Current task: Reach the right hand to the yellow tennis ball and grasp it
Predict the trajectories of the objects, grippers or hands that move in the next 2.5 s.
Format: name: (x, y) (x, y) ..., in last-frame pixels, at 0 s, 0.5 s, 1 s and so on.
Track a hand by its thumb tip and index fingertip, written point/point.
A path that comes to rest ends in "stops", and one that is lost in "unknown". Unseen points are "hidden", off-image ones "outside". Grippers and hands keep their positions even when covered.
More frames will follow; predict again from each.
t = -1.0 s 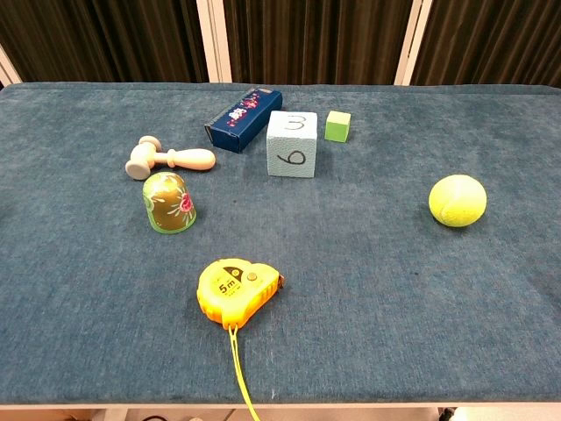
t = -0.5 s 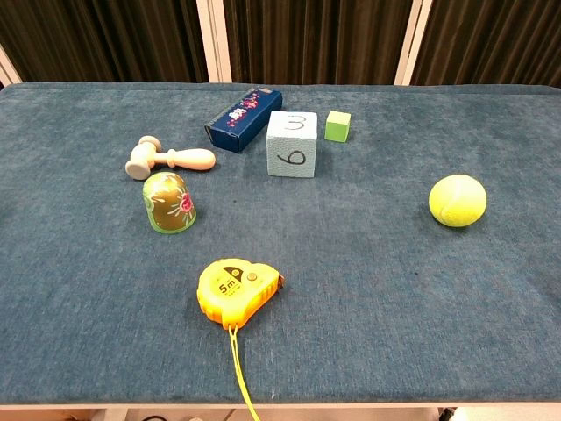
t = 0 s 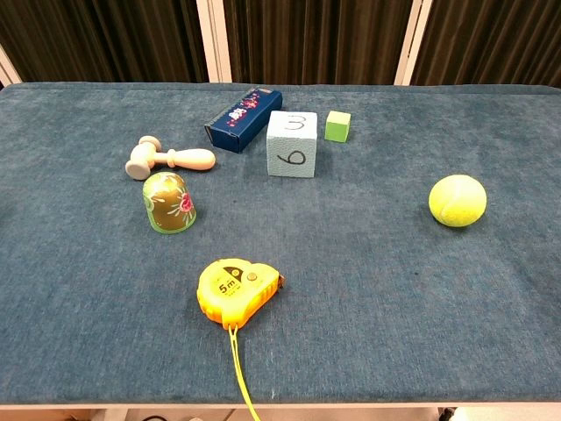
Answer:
yellow tennis ball: (458, 201) (458, 201) (458, 201) (458, 201) (457, 160) (453, 58)
black and silver robot hand: outside (559, 200)/(527, 118) (505, 216)/(463, 134) (460, 228)/(417, 153) (446, 182)/(425, 137) outside

